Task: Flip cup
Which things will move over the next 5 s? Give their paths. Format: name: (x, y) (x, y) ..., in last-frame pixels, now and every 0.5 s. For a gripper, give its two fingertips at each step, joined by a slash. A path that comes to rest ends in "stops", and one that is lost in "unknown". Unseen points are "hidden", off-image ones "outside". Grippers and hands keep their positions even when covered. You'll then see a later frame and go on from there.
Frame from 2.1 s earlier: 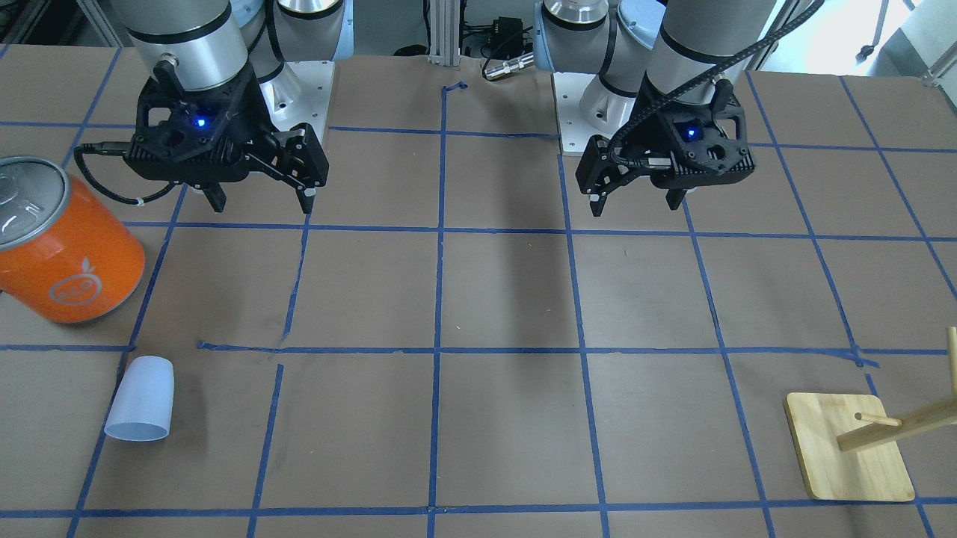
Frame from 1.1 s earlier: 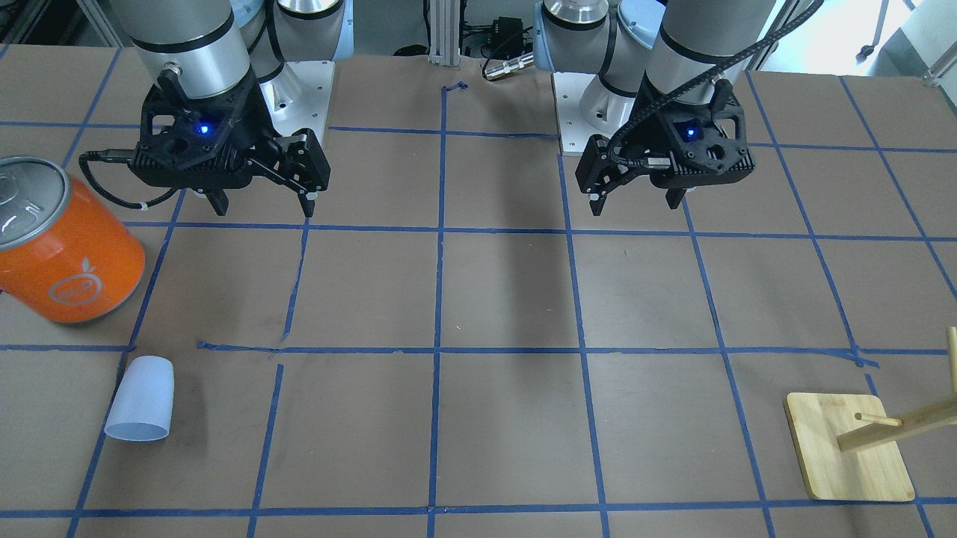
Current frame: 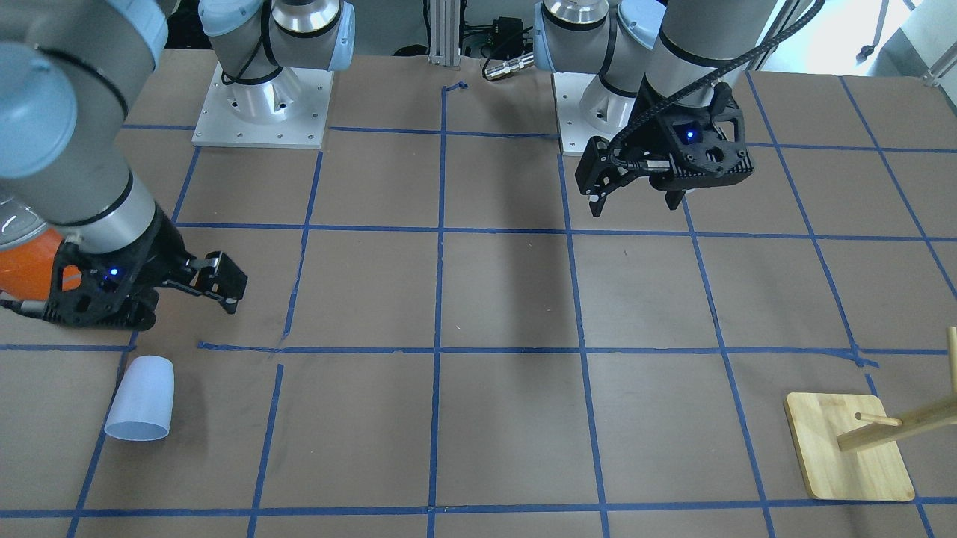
light blue cup: (141, 399) (141, 399) (141, 399) (141, 399) (141, 399) (141, 399) (152, 406) (196, 412) (271, 411) (338, 405) (398, 401)
robot's right gripper: (209, 336)/(138, 330) (173, 360)/(104, 364) (184, 358)/(119, 366) (175, 375)/(110, 384) (173, 391)/(109, 398) (148, 403)/(133, 405) (145, 407)/(135, 409) (198, 409)/(188, 412) (274, 406)/(265, 412) (334, 403)/(329, 411) (391, 401)/(389, 409)

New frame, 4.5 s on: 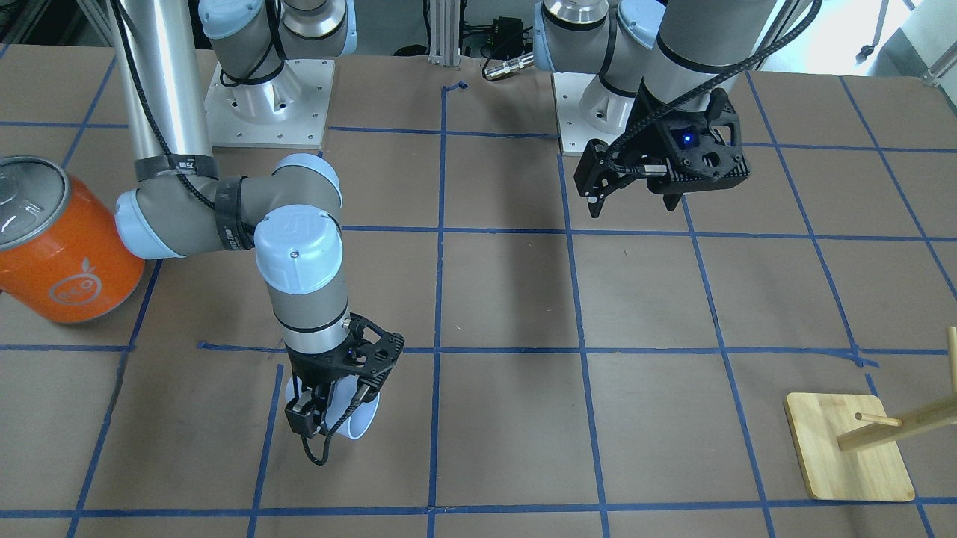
light blue cup: (341, 405) (400, 400) (456, 396) (472, 390) (481, 389) (486, 389) (489, 385) stops
robot's left gripper: (663, 206)/(595, 213) (664, 206)/(595, 212) (663, 205)/(595, 211) (663, 205)/(595, 211) (663, 205)/(595, 211) (663, 205)/(595, 211) (663, 205)/(595, 211) (663, 205)/(595, 211) (663, 205)/(595, 211) (661, 210)/(593, 216) (642, 281)/(579, 282)
robot's right gripper: (335, 403)/(330, 412) (395, 401)/(393, 409) (459, 400)/(459, 408) (479, 389)/(479, 397) (499, 355)/(499, 404) (494, 363)/(487, 415) (414, 371)/(368, 423) (319, 314)/(247, 349) (299, 276)/(218, 288) (260, 239)/(176, 245) (248, 228)/(162, 233)

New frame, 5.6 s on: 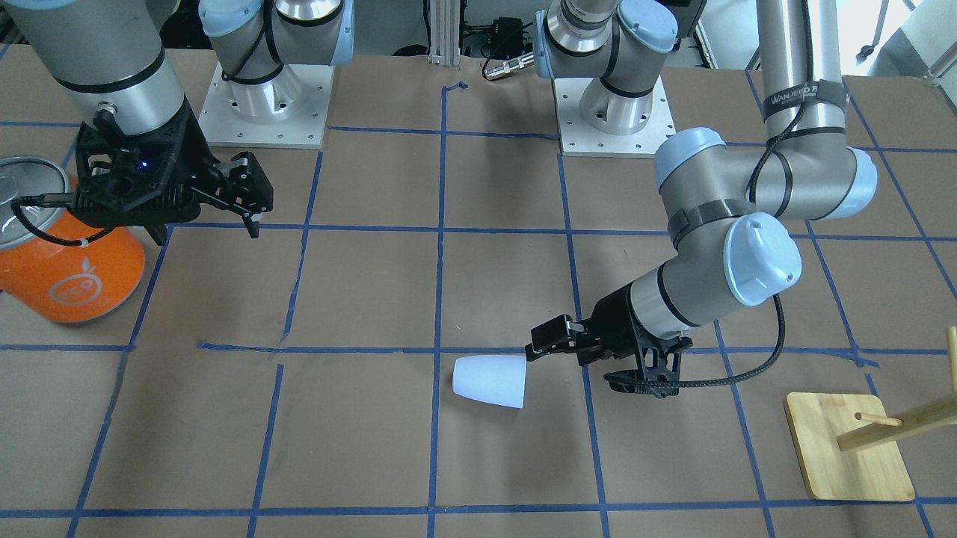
light blue cup: (490, 380) (490, 380) (490, 380) (490, 380) (490, 380) (514, 382) (552, 386) (590, 390) (624, 402) (655, 419) (682, 433)
robot's left gripper: (576, 357)/(527, 353) (536, 389)/(496, 382) (525, 391)/(488, 385) (515, 387)/(480, 379) (509, 385)/(482, 379) (500, 383)/(493, 382) (512, 388)/(508, 387) (562, 393)/(557, 394) (622, 406)/(617, 407) (652, 437)/(647, 438) (655, 443)/(650, 444)
robot's right gripper: (251, 230)/(167, 235) (258, 232)/(176, 240) (263, 232)/(183, 239) (269, 234)/(190, 239) stops

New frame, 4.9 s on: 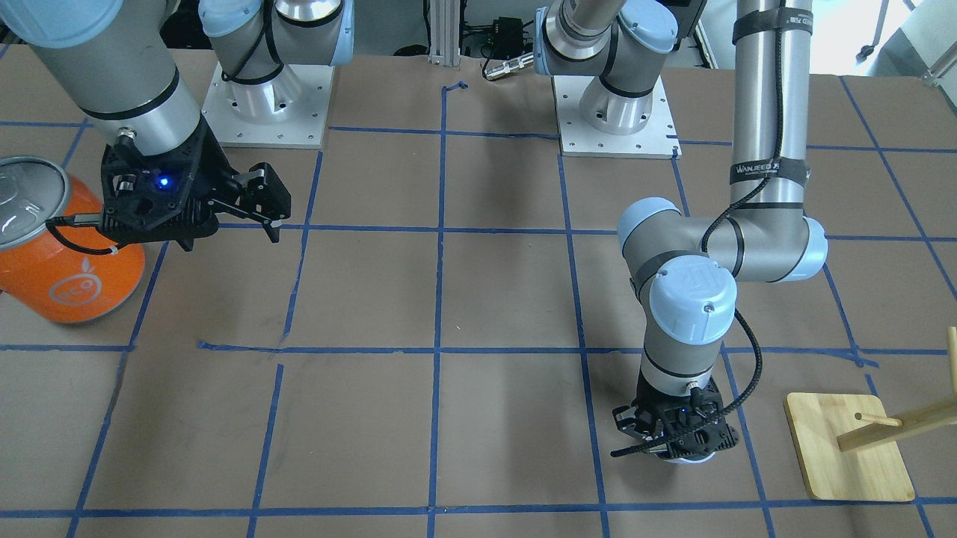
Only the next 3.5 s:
robot's left gripper: (655, 443)/(650, 444) (658, 443)/(647, 445) (693, 435)/(634, 446) (717, 392)/(648, 403) (695, 275)/(623, 281) (626, 200)/(557, 199) (611, 200)/(542, 196) (626, 221)/(555, 216)

